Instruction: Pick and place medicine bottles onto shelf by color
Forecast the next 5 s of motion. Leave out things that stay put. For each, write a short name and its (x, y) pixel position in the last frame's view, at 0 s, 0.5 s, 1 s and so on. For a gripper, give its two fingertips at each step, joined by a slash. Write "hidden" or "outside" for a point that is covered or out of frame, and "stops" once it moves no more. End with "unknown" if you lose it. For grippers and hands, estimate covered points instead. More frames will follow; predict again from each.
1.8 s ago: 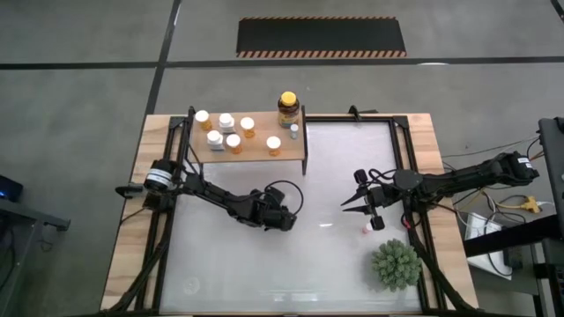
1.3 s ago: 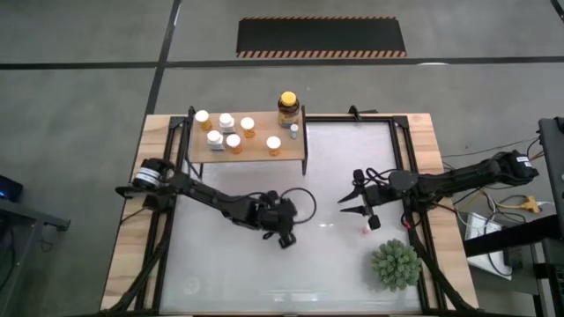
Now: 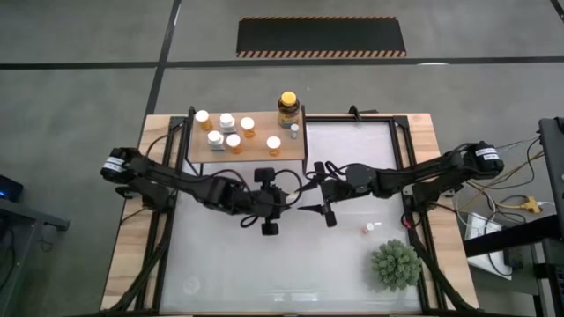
small white bottle: (291, 198) (291, 197) (295, 197) (301, 197) (305, 197) (305, 197) (306, 197) (308, 198) hidden (253, 150) (251, 147)
robot's left gripper: (289, 195)/(290, 203) (289, 193)/(290, 201) (289, 189)/(290, 204) (290, 191)/(292, 208) (295, 189)/(298, 205) (298, 190)/(301, 204) (299, 193)/(301, 201) (302, 193)/(303, 201) (273, 174)/(274, 182) (247, 144)/(248, 152) (247, 138)/(249, 145)
robot's right gripper: (297, 207)/(294, 192) (296, 203)/(294, 193) (297, 203)/(295, 194) (311, 201)/(310, 191) (310, 202)/(309, 192) (310, 202)/(309, 192) (310, 202)/(309, 192) (315, 205)/(312, 193) (325, 198)/(323, 187) stops

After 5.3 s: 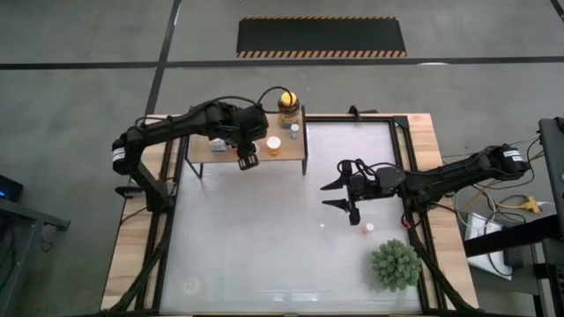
small white bottle: (254, 148) (254, 148) hidden hidden hidden hidden hidden (283, 201) stops
robot's left gripper: (249, 141)/(251, 147) (252, 142)/(254, 148) (252, 142)/(255, 150) (252, 143)/(255, 152) (253, 144)/(256, 156) (257, 149)/(258, 156) (276, 192)/(276, 200) (278, 198)/(278, 206) stops
robot's right gripper: (322, 201)/(320, 189) (322, 201)/(320, 189) (322, 200)/(320, 189) (322, 200)/(320, 189) (322, 201)/(320, 190) (322, 201)/(320, 190) (314, 203)/(312, 192) (296, 209)/(294, 198) (290, 208)/(290, 194) (278, 212)/(278, 192) (278, 210)/(278, 193)

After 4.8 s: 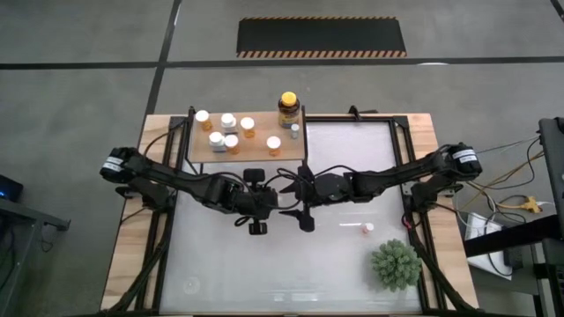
small white bottle: (281, 200) (285, 201) (285, 201) (301, 199) (309, 198) (310, 199) (310, 199) hidden hidden hidden hidden
robot's left gripper: (273, 197)/(273, 206) (277, 198)/(278, 206) (278, 197)/(279, 207) (283, 193)/(283, 210) (298, 192)/(300, 210) (301, 190)/(302, 208) (304, 194)/(304, 207) (304, 196)/(304, 204) (271, 172)/(272, 180) (251, 140)/(253, 147) (253, 141)/(255, 147)
robot's right gripper: (279, 211)/(278, 193) (277, 207)/(277, 195) (279, 205)/(278, 197) (299, 203)/(298, 194) (315, 202)/(314, 193) (315, 203)/(313, 194) (314, 203)/(313, 194) (315, 205)/(312, 191) (319, 199)/(317, 181) stops

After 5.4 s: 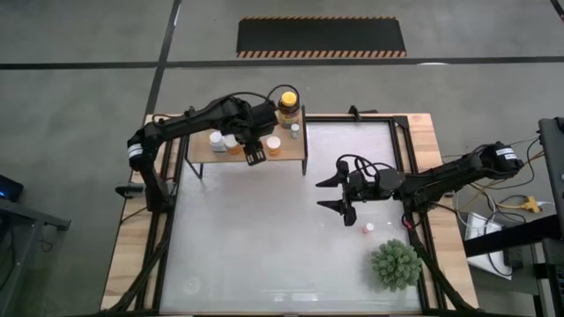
robot's left gripper: (252, 138)/(255, 146) (250, 136)/(254, 145) (263, 143)/(266, 154) (281, 186)/(281, 198) (278, 189)/(278, 202) (277, 188)/(277, 202) (273, 195)/(273, 209) (259, 192)/(260, 205) (250, 185)/(252, 198) stops
robot's right gripper: (318, 201)/(316, 185) (318, 201)/(316, 185) (333, 217)/(334, 206) (365, 229)/(373, 220) (364, 233)/(372, 224) (364, 235)/(370, 228) (361, 234)/(365, 229) (329, 199)/(331, 194) (298, 150)/(299, 144) stops

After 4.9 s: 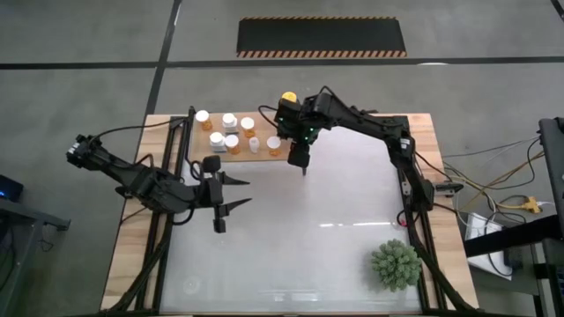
robot's left gripper: (250, 184)/(251, 198) (251, 183)/(252, 197) (250, 182)/(251, 195) (246, 184)/(247, 197) (225, 197)/(224, 209) (215, 189)/(214, 201) (220, 191)/(220, 202) (225, 196)/(225, 207) (226, 198)/(226, 208) stops
robot's right gripper: (295, 150)/(296, 144) (294, 150)/(295, 143) (293, 151)/(295, 142) (298, 149)/(300, 139) (305, 208)/(304, 198) (335, 188)/(335, 183) (355, 177)/(356, 175) stops

